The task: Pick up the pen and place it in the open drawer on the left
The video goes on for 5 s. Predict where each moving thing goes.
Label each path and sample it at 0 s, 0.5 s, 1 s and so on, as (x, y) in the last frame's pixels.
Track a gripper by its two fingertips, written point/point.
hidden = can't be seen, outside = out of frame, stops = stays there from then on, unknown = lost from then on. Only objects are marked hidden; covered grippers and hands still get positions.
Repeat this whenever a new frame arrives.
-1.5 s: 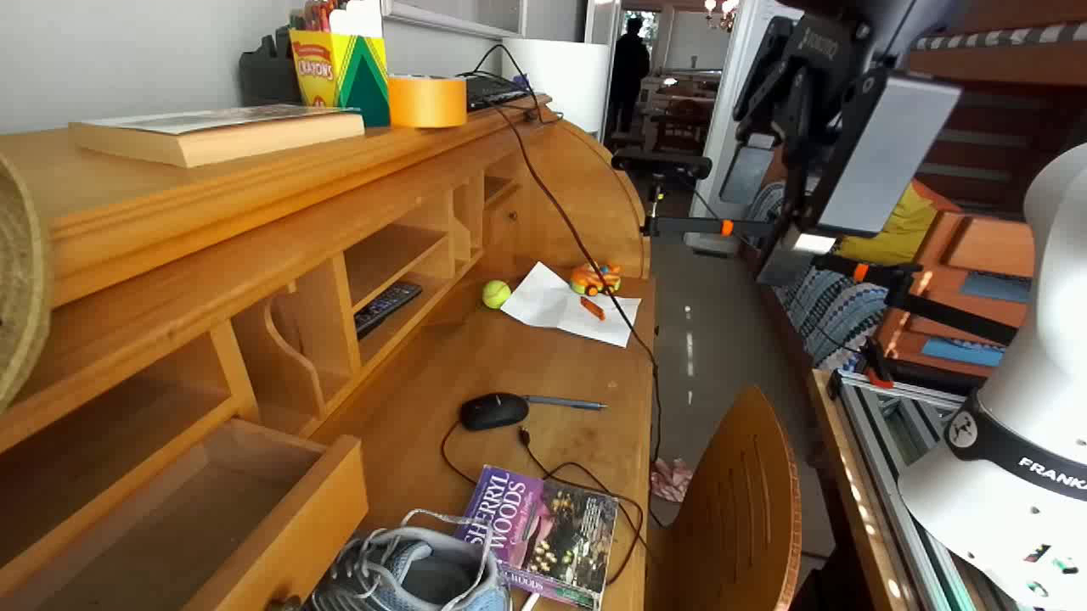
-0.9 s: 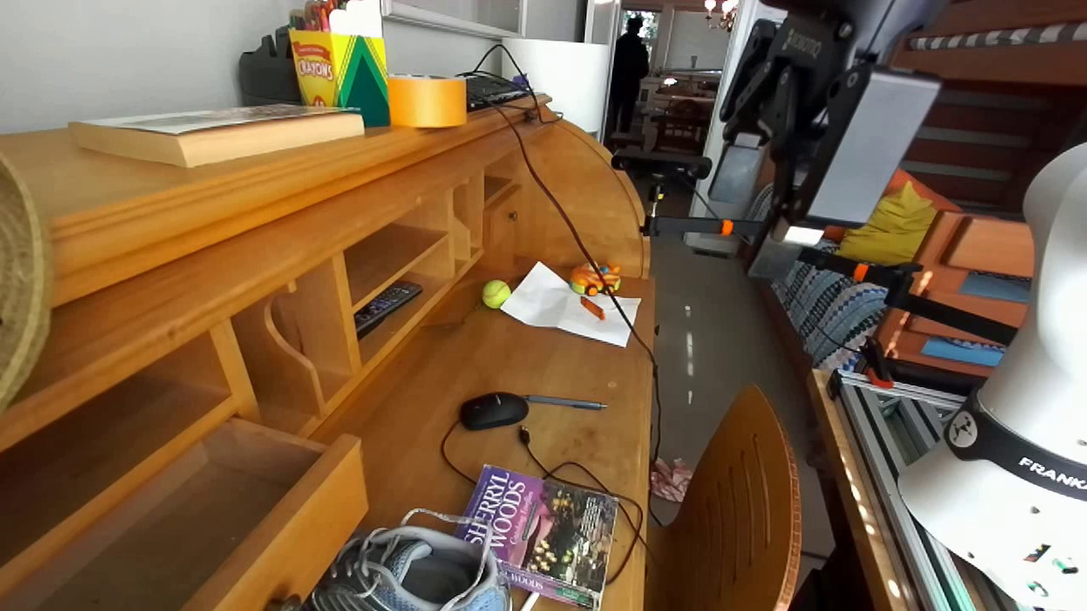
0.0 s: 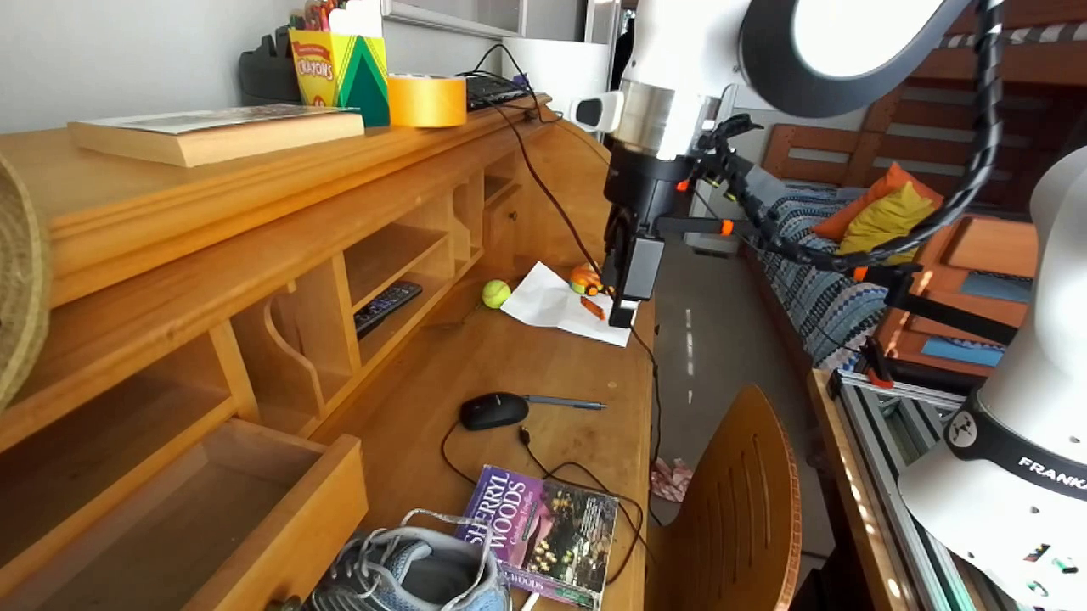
gripper: (609, 287)/(618, 324) (615, 321)/(619, 359) (608, 315)/(611, 353) (592, 324)/(596, 360) (599, 361)/(600, 395) (597, 362)/(598, 395) (587, 358)/(588, 391) (584, 368)/(584, 403) (582, 378)/(581, 407) (576, 394)/(576, 403) (573, 397)/(573, 401)

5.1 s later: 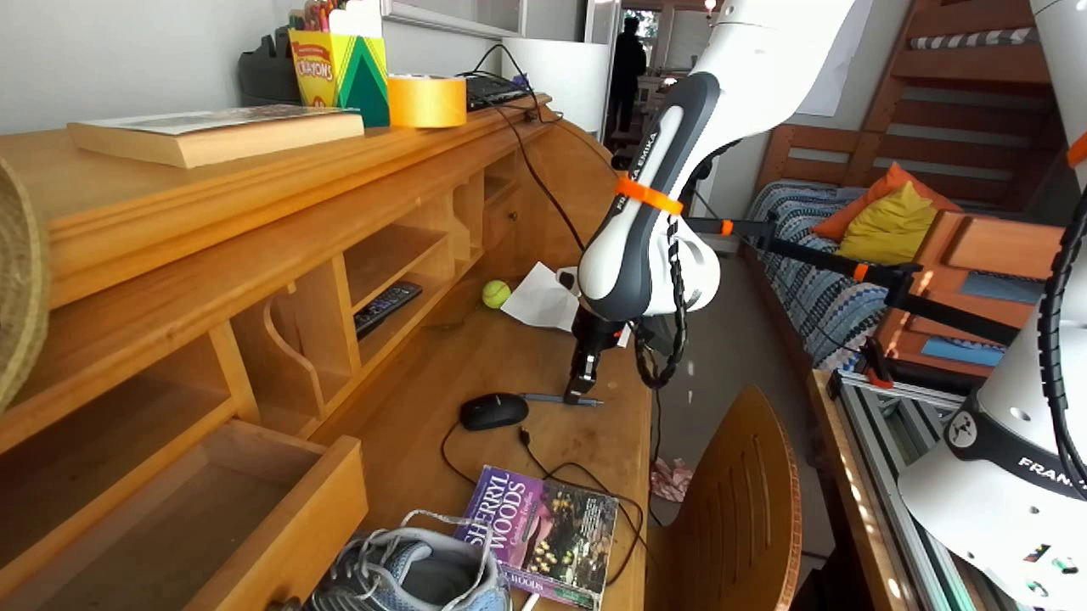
blue-gray pen: (562, 399) (565, 364) (567, 329) (564, 306) (549, 308) (520, 313) (459, 335) (338, 392) (225, 461) (173, 520) hidden
gripper: (573, 396)/(573, 401) (590, 366)/(590, 370) (592, 325)/(594, 330) (584, 294)/(590, 299) (564, 294)/(572, 300) (560, 292)/(569, 298) (485, 312)/(495, 321) (383, 352)/(393, 363) (287, 415)/(299, 427) (238, 461)/(250, 473) (223, 498)/(236, 511)

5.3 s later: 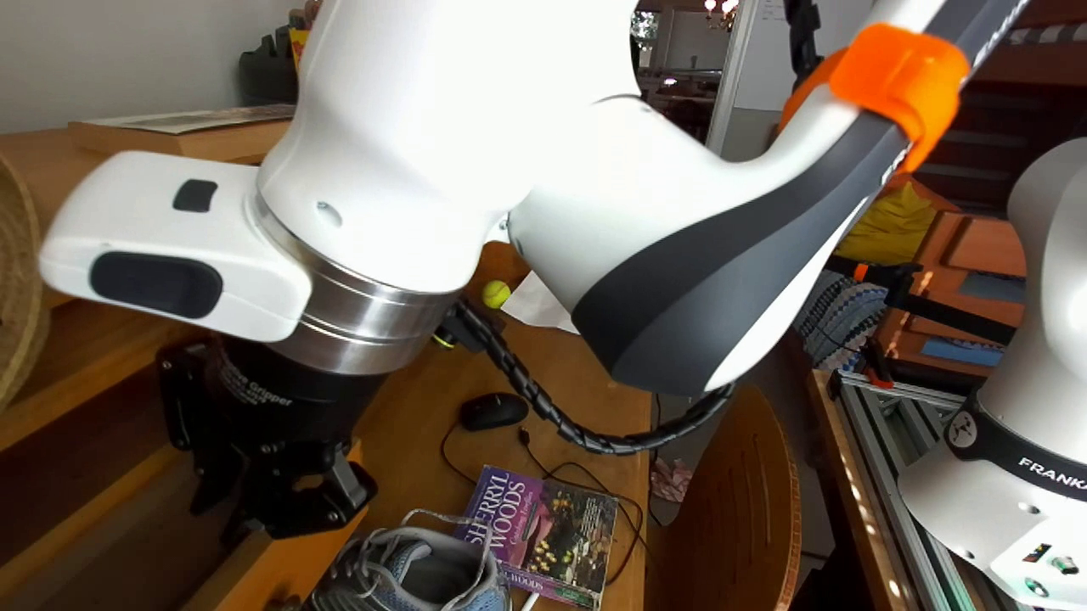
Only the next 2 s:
gripper: (211, 505)/(235, 527) (168, 480)/(253, 563) (206, 359)/(256, 493) (391, 316)/(419, 429) (511, 238)/(539, 313)

